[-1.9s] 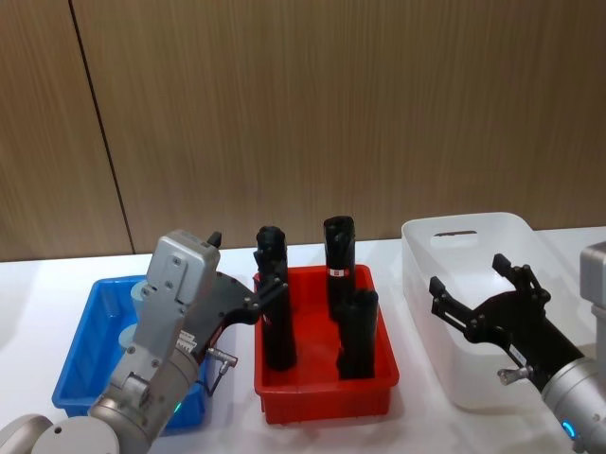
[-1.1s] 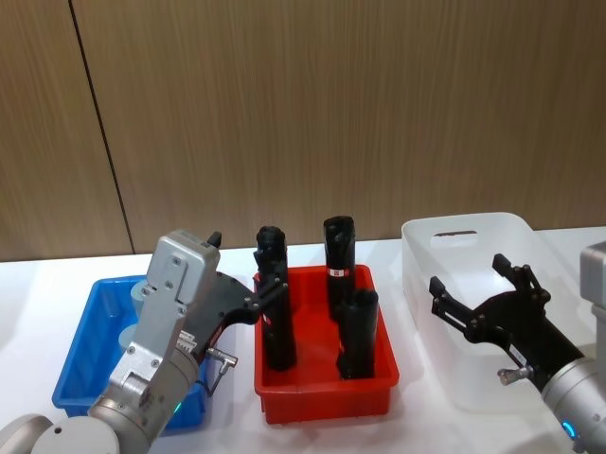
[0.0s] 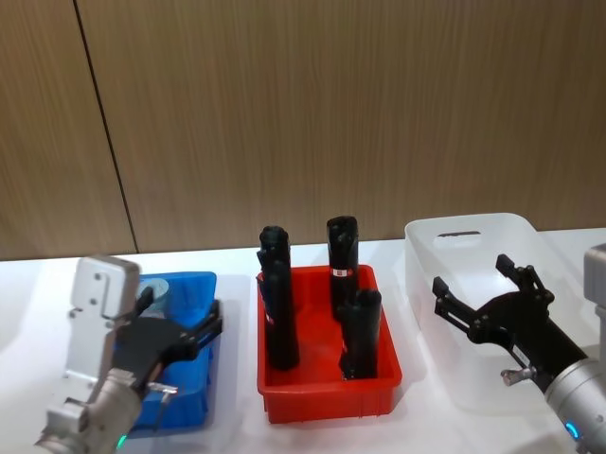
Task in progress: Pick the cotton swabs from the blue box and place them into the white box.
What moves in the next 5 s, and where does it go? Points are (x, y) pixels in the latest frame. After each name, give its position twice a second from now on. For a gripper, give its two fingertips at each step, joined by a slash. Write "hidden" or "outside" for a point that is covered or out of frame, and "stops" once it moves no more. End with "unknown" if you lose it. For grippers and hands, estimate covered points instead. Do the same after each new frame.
cotton swab jar with blue lid: hidden (142, 356) (142, 356) (142, 356) (142, 356) (143, 355) (147, 355) (144, 342) (154, 323) (182, 312) (223, 312)
left gripper: (149, 290)/(217, 304) (106, 319)/(174, 325) (89, 334)/(154, 336) (88, 340)/(151, 339) (101, 342)/(159, 342) (117, 340)/(171, 341) (129, 337)/(171, 340) (128, 322)/(168, 329) (136, 302)/(178, 313) (163, 289)/(206, 303) (203, 286)/(245, 307)

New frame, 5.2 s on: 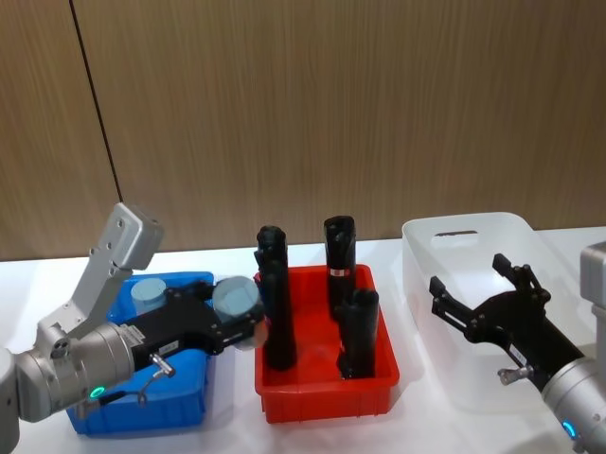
cotton swab jar with blue lid: (241, 313) (275, 324) (310, 335) (330, 342) (333, 343) stops
left gripper: (221, 287)/(261, 310) (259, 297)/(293, 324) (298, 307)/(325, 338) (320, 313)/(343, 346) stops
right gripper: (435, 280)/(498, 257) (435, 280)/(498, 257) (435, 280)/(498, 257) (433, 281)/(497, 258) (425, 294)/(484, 264) (419, 325)/(468, 285) (414, 356)/(454, 308) (399, 377)/(430, 323) (366, 382)/(396, 327) (339, 386)/(369, 330) (323, 388)/(352, 331)

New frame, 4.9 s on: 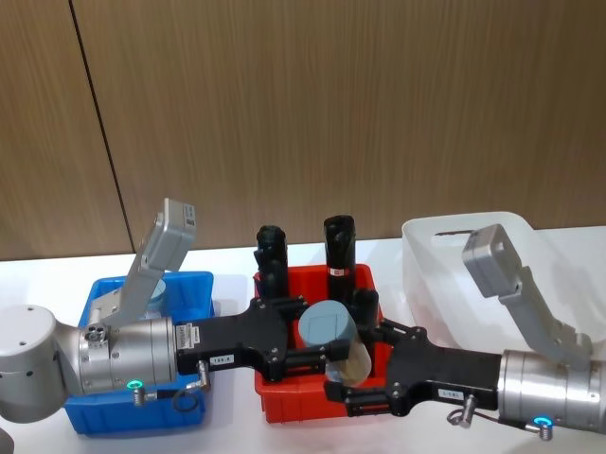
cotton swab jar with blue lid: (335, 344) (334, 344) (330, 345) (332, 339) (358, 319) (406, 289) (434, 277) (462, 265) (480, 289) (482, 336) (481, 336)
left gripper: (324, 314)/(347, 349) (324, 314)/(347, 349) (327, 308)/(351, 355) (328, 303)/(353, 359) (326, 303)/(350, 359) (326, 303)/(351, 359) (327, 303)/(352, 359) (328, 303)/(353, 359) (329, 303)/(353, 359) (326, 301)/(353, 356) (321, 296)/(352, 349)
right gripper: (326, 389)/(354, 331) (314, 386)/(344, 329) (312, 376)/(337, 331) (315, 368)/(339, 325) (337, 344)/(366, 305) (383, 308)/(415, 278) (411, 294)/(444, 270) (440, 281)/(473, 262) (458, 274)/(496, 256) (455, 277)/(502, 255) (448, 279)/(496, 256)

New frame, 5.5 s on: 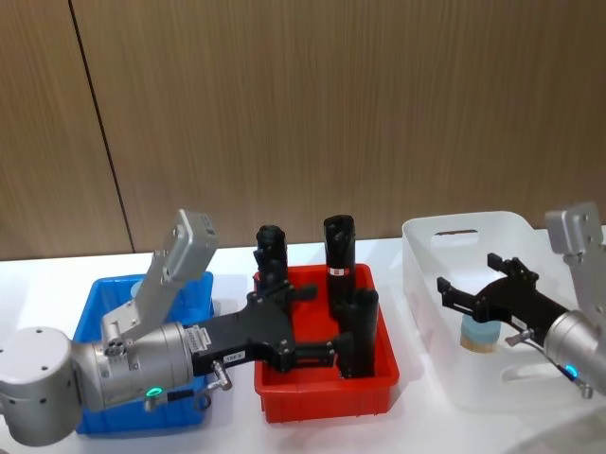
left gripper: (315, 291)/(350, 341) (300, 278)/(345, 324) (268, 259)/(337, 308) (263, 252)/(316, 292) (232, 240)/(294, 275) (218, 236)/(283, 285) stops
right gripper: (440, 281)/(490, 257) (433, 283)/(488, 259) (437, 281)/(498, 258) (437, 280)/(501, 257) (435, 280)/(498, 257) (435, 280)/(498, 257) (435, 280)/(498, 257) (409, 296)/(467, 269) (383, 311)/(436, 281) (367, 323)/(413, 290) (356, 332)/(395, 297)

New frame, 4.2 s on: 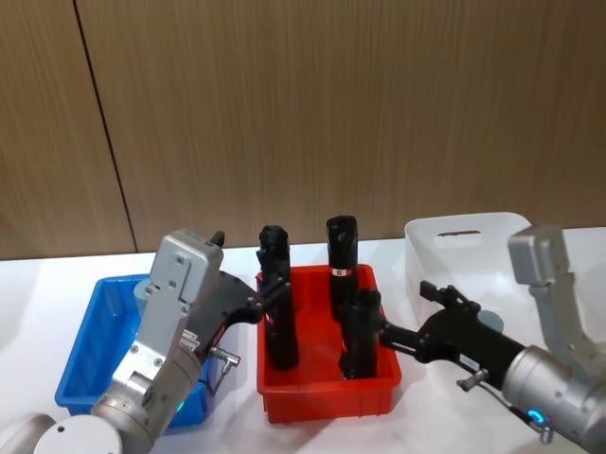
black roll of garbage bags: (361, 334) (359, 334) (358, 334) (358, 334) (361, 322) (364, 309) (367, 297) (399, 245) (445, 205) (471, 207) (490, 219)
right gripper: (373, 318)/(423, 286) (363, 327)/(406, 292) (350, 333)/(388, 298) (330, 329)/(369, 296) (336, 309)/(371, 281) (342, 289)/(372, 265) (348, 270)/(373, 250) (383, 214)/(412, 196) (430, 173)/(462, 160) (455, 172)/(491, 160) (474, 181)/(515, 168)

